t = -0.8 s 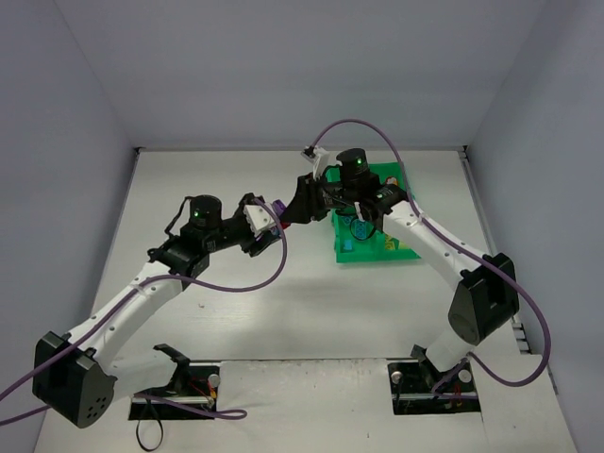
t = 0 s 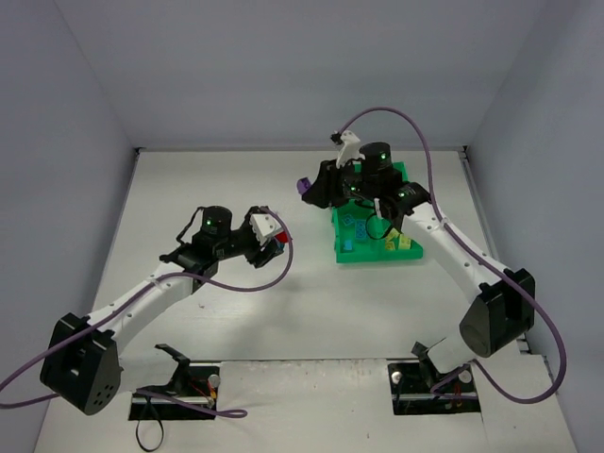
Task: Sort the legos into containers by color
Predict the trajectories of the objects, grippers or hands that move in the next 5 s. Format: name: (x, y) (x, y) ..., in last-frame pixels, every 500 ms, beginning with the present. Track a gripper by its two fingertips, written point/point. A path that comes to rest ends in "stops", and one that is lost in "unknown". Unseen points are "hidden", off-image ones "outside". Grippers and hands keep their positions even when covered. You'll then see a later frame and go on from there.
purple lego brick: (305, 187) (349, 167) (349, 182) hidden hidden hidden hidden hidden (349, 182) stops
red lego brick: (280, 234) (275, 228) (275, 229) (282, 229) (282, 226) (281, 223) (282, 224) (327, 188) (400, 157) (392, 184) (391, 185)
blue lego brick: (276, 243) (270, 241) (270, 241) (275, 239) (276, 237) (277, 235) (277, 235) (275, 241) (273, 240) (274, 238) (317, 217)
robot's left gripper: (273, 230)/(282, 248) (266, 227)/(277, 246) (267, 228)/(277, 247) (273, 226)/(283, 245) (275, 221)/(284, 241) (275, 221)/(284, 241) (274, 222)/(284, 242) (270, 230)/(280, 248) (268, 228)/(279, 246) (267, 231)/(279, 248) (317, 205)/(326, 223)
robot's right gripper: (305, 196)/(313, 193) (345, 174)/(355, 174) (332, 176)/(354, 177) (295, 193)/(312, 182) (278, 224)/(291, 212) (272, 231)/(282, 222) (276, 227)/(283, 222) (324, 187)/(332, 184) (397, 161)/(408, 163) (384, 166)/(407, 171) (390, 165)/(417, 173)

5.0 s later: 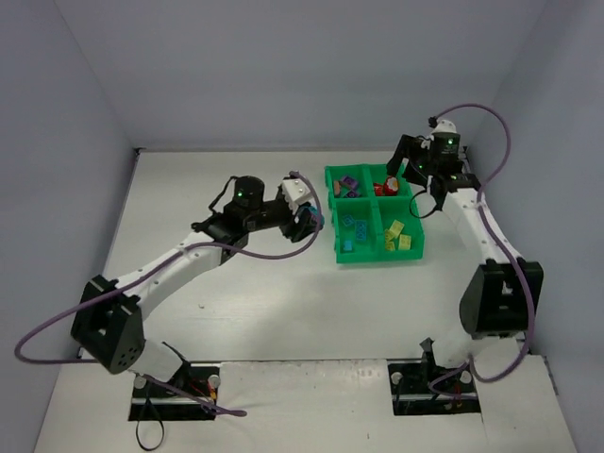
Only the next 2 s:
blue lego brick: (315, 217) (351, 216) (361, 226) (359, 230) (358, 232)
robot's left gripper: (312, 207)/(321, 224) (349, 202)/(357, 218) (342, 190)/(360, 210) (238, 167)/(270, 168) (164, 198)/(199, 189)
robot's right gripper: (389, 165)/(416, 172) (399, 198)/(426, 209) (408, 204)/(444, 214) (445, 195)/(487, 212) (463, 190)/(507, 210)

